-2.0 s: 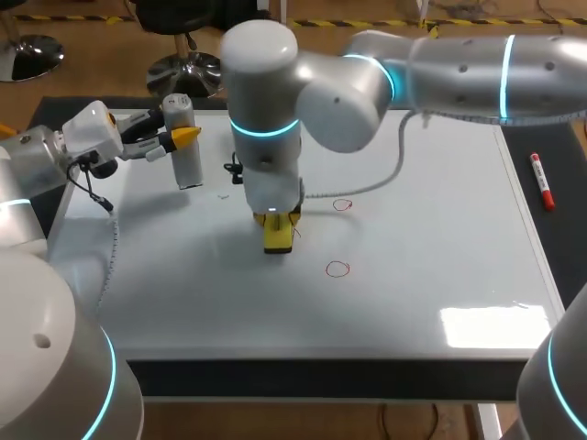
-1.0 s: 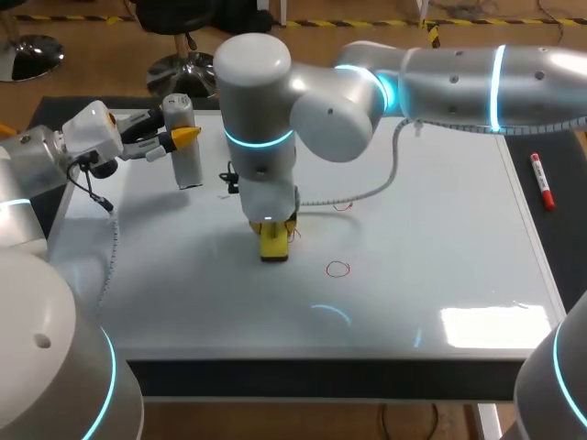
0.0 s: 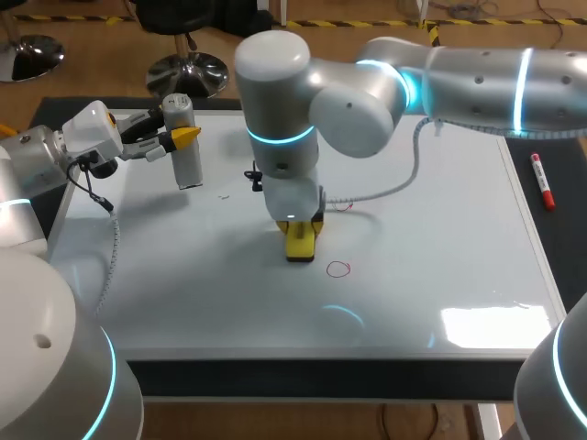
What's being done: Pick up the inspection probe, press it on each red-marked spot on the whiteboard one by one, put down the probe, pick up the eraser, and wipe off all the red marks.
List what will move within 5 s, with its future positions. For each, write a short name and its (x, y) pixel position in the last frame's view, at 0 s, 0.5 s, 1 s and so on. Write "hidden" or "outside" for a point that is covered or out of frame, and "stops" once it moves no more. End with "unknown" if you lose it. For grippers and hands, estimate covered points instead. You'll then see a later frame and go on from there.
yellow whiteboard eraser: (301, 235) (301, 223) (302, 211) (281, 224) (265, 237) (268, 248) (280, 247) (298, 243) (304, 208) (310, 180) (329, 156)
robot's right gripper: (303, 230) (315, 229) (303, 204) (280, 207) (264, 231) (268, 242) (281, 242) (301, 244) (304, 198) (309, 174) (326, 153)

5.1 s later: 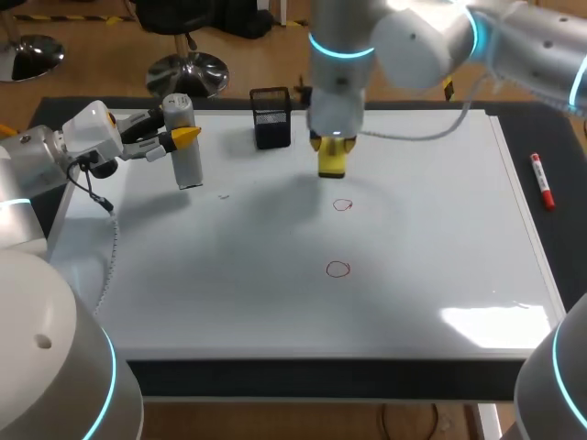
grey cylindrical inspection probe: (182, 141) (182, 141) (182, 141) (182, 141) (182, 141) (182, 141) (191, 144) (226, 147) (281, 146) (322, 150) (337, 158)
yellow whiteboard eraser: (333, 151) (371, 133) (422, 130) (458, 131) (470, 130) stops
robot's left gripper: (186, 117) (186, 117) (186, 117) (186, 117) (186, 117) (186, 117) (189, 120) (227, 124) (290, 124) (342, 128) (356, 139)
robot's right gripper: (332, 148) (371, 131) (424, 129) (462, 130) (473, 128) stops

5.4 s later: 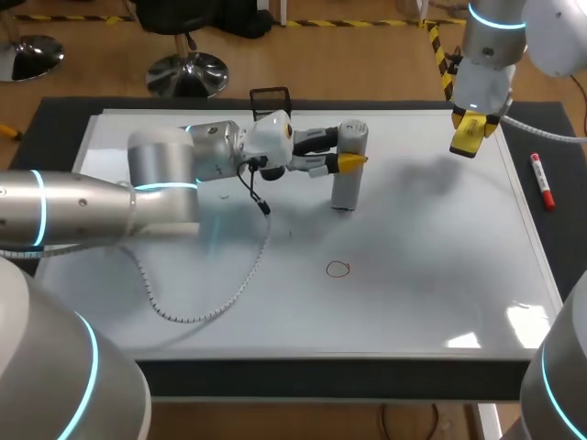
grey cylindrical inspection probe: (349, 165) (349, 169) (349, 169) (348, 162) (304, 152) (260, 142) (218, 134) (188, 132) stops
yellow whiteboard eraser: (471, 131) (471, 131) (471, 131) (471, 131) (471, 131) (471, 131) (471, 131) (471, 131) (468, 132) (455, 138) (442, 144)
robot's left gripper: (359, 143) (359, 148) (360, 148) (357, 141) (330, 124) (271, 116) (217, 108) (188, 106) stops
robot's right gripper: (474, 129) (474, 129) (474, 129) (474, 129) (474, 129) (474, 129) (474, 129) (474, 129) (474, 129) (474, 129) (450, 140)

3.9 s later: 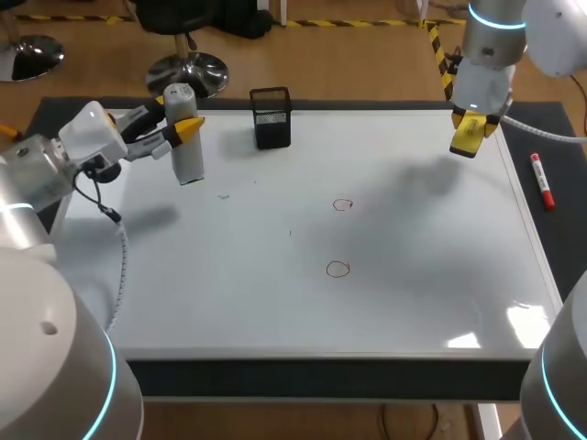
yellow whiteboard eraser: (471, 131) (458, 137) (445, 143) (417, 155) (387, 171) (367, 188) (348, 204) (337, 214) (340, 216) (345, 217) (357, 217)
robot's right gripper: (474, 129) (474, 129) (457, 138) (416, 148) (378, 169) (346, 194) (336, 202) (334, 208) (338, 212) (342, 212) (356, 213)

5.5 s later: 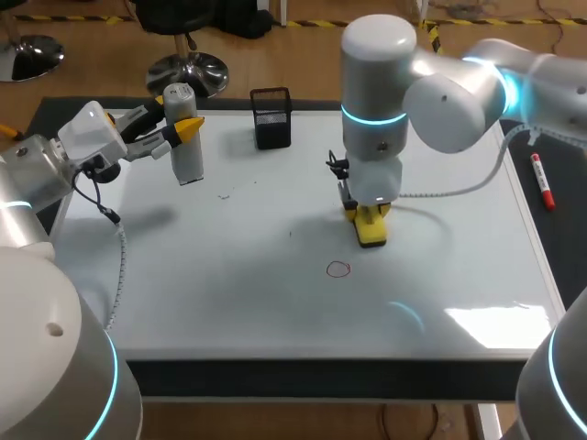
yellow whiteboard eraser: (369, 221) (364, 205) (354, 194) (338, 192) (329, 198) (330, 199) (352, 200) (373, 202) (378, 201) (389, 182) (405, 163)
robot's right gripper: (368, 217) (370, 211) (353, 182) (336, 185) (328, 192) (329, 196) (349, 198) (377, 200) (378, 197) (385, 177) (410, 155)

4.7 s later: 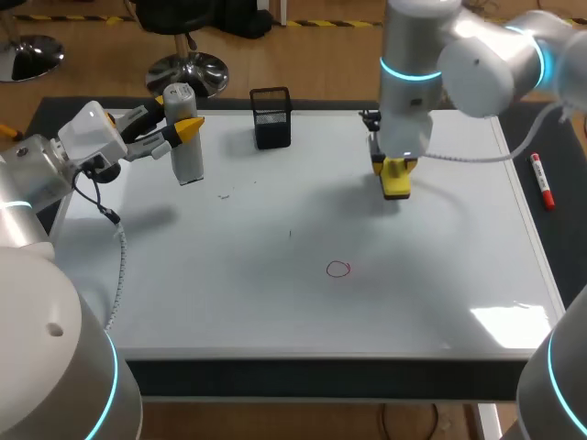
grey cylindrical inspection probe: (184, 134) (184, 134) (184, 134) (184, 134) (186, 134) (195, 137) (237, 156) (298, 186) (342, 213) (354, 232) (351, 236)
yellow whiteboard eraser: (395, 173) (411, 156) (427, 138) (443, 121) stops
robot's left gripper: (186, 107) (186, 107) (186, 107) (186, 107) (186, 107) (197, 111) (242, 133) (309, 165) (356, 193) (368, 211) (365, 218)
robot's right gripper: (394, 170) (425, 145) (443, 125) (443, 120) stops

